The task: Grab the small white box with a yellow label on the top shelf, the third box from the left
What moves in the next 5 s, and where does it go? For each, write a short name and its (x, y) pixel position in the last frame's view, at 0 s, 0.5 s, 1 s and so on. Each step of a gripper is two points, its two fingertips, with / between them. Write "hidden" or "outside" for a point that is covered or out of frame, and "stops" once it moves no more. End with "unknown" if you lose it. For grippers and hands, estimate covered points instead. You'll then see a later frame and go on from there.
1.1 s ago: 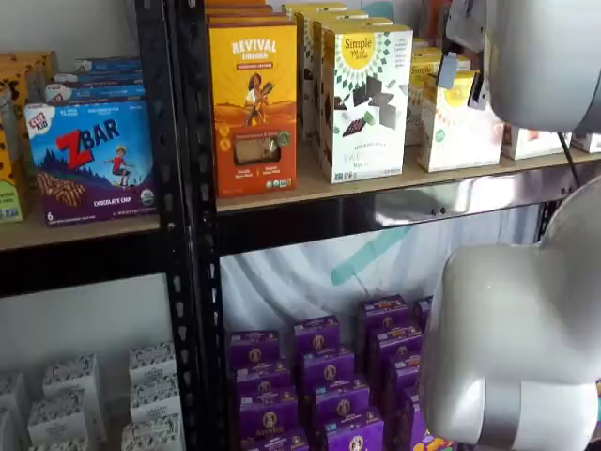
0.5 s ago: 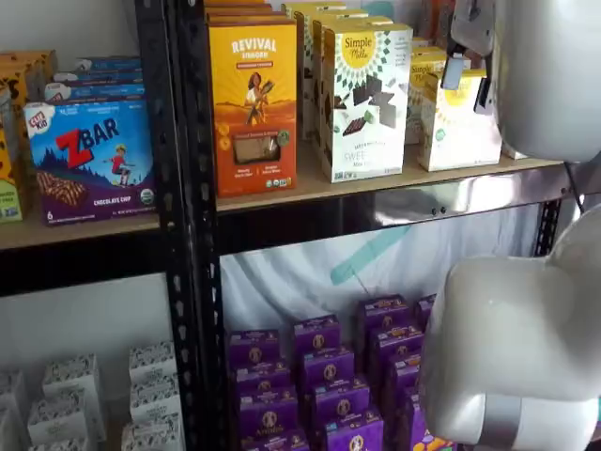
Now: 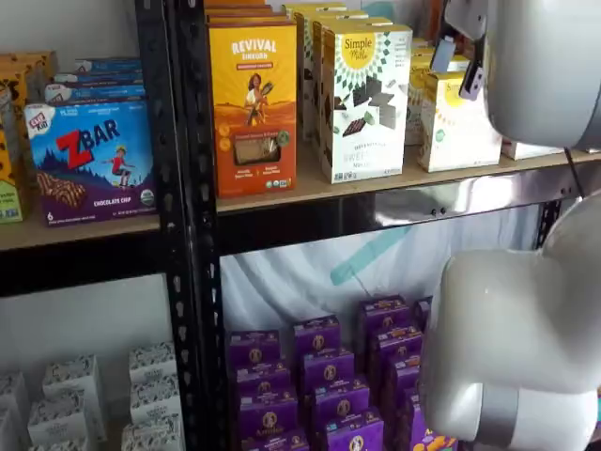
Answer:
robot gripper: (439, 70)/(468, 98) (433, 54)/(456, 88) (434, 70)/(460, 99) (441, 74)/(468, 101) (442, 79)/(469, 106) (443, 85)/(465, 111) (445, 88)/(463, 112) (447, 90)/(461, 112) stops

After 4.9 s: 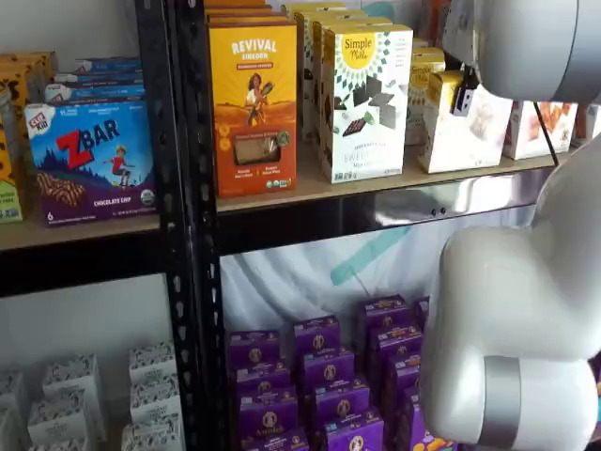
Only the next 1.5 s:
small white and yellow box: (466, 119) (472, 118) (474, 127) (478, 148)
robot gripper: (449, 92)/(460, 115) (455, 89)/(467, 112) (461, 95)/(472, 118) (464, 111)/(474, 135)

